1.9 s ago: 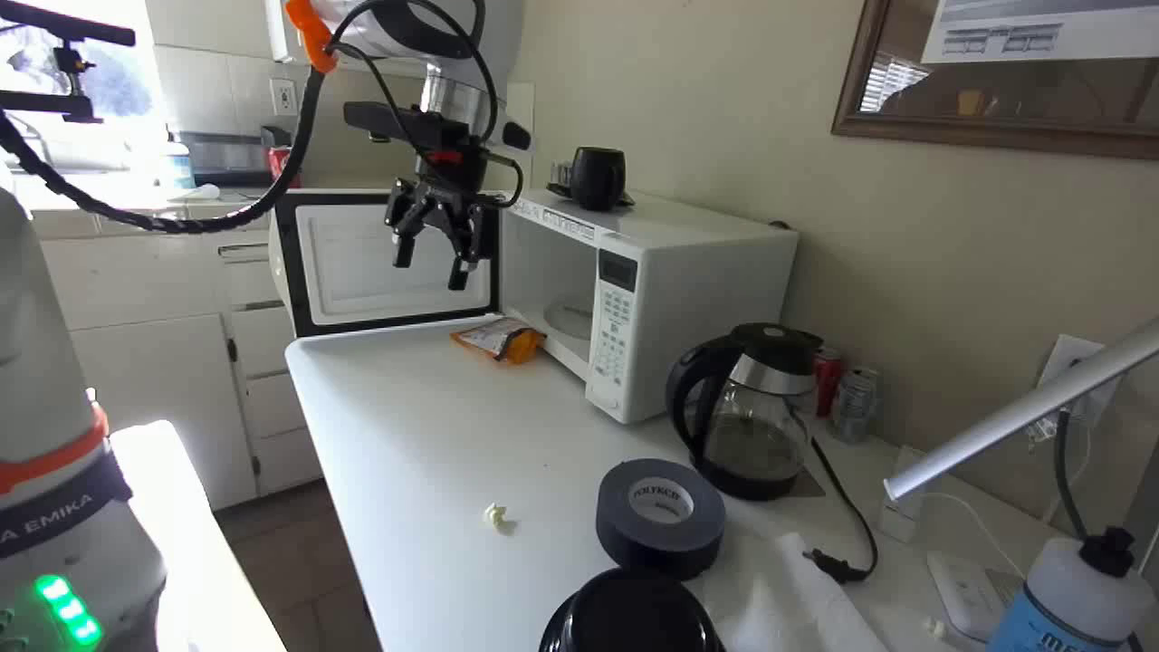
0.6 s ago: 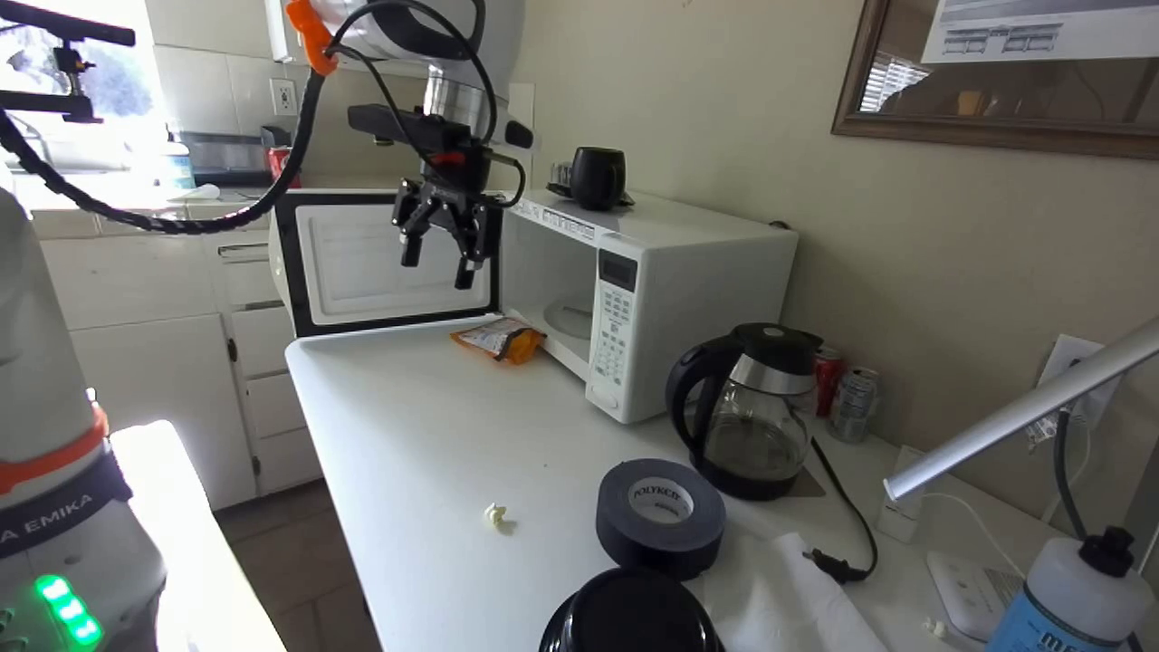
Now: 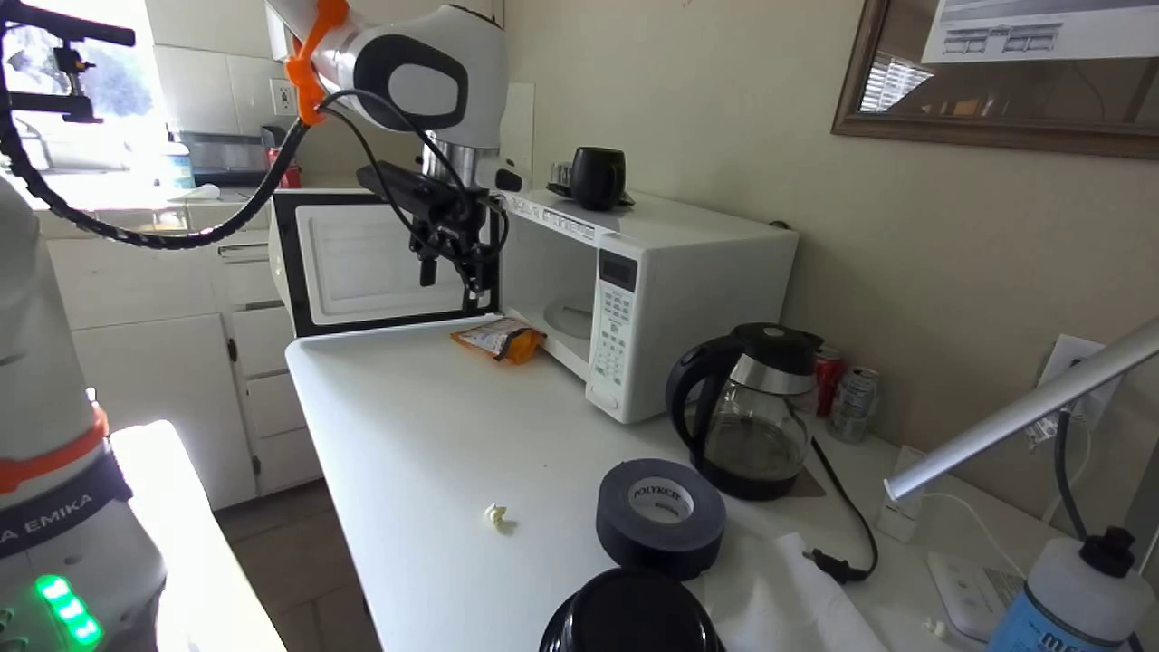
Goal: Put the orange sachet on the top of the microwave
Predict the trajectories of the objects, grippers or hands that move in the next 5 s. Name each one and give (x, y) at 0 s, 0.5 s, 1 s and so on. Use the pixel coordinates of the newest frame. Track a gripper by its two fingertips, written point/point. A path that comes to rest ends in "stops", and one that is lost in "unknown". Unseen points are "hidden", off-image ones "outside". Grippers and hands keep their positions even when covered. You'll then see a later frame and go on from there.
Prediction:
gripper: (470, 312)/(430, 287) (480, 310)/(440, 286) (488, 337)/(451, 312) (498, 338)/(462, 314) (514, 342)/(480, 318) (519, 356)/(489, 335) (510, 351)/(499, 344) (509, 349)/(508, 348) (520, 352)/(498, 340) (523, 349)/(488, 331) (512, 350)/(495, 342)

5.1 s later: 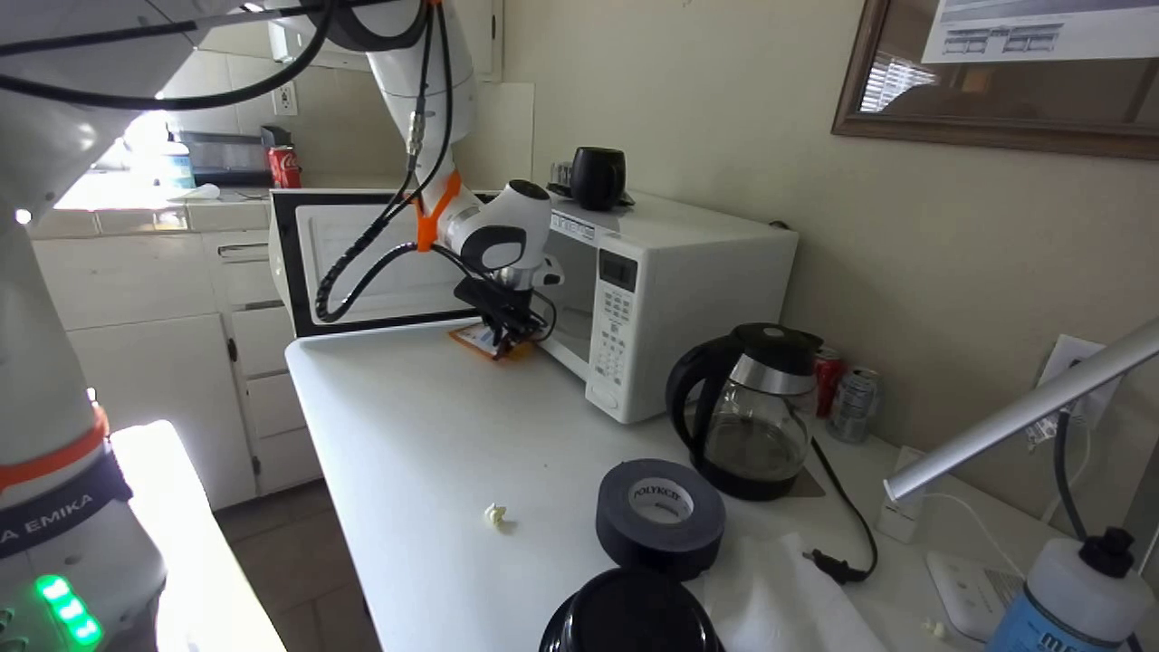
orange sachet: (496, 339) (496, 344) (494, 357) (482, 323) (484, 273) (489, 252) (527, 180) (592, 133) (635, 125) (671, 137) (684, 178)
gripper: (509, 350)/(497, 344) (501, 351)/(500, 351) (495, 361)/(495, 361) (472, 327)/(471, 327) (475, 268)/(474, 268) (482, 249)/(481, 249) (515, 170)/(515, 170) (580, 125)/(579, 124) (611, 125)/(610, 125) (649, 143)/(648, 143) (665, 179)/(663, 178)

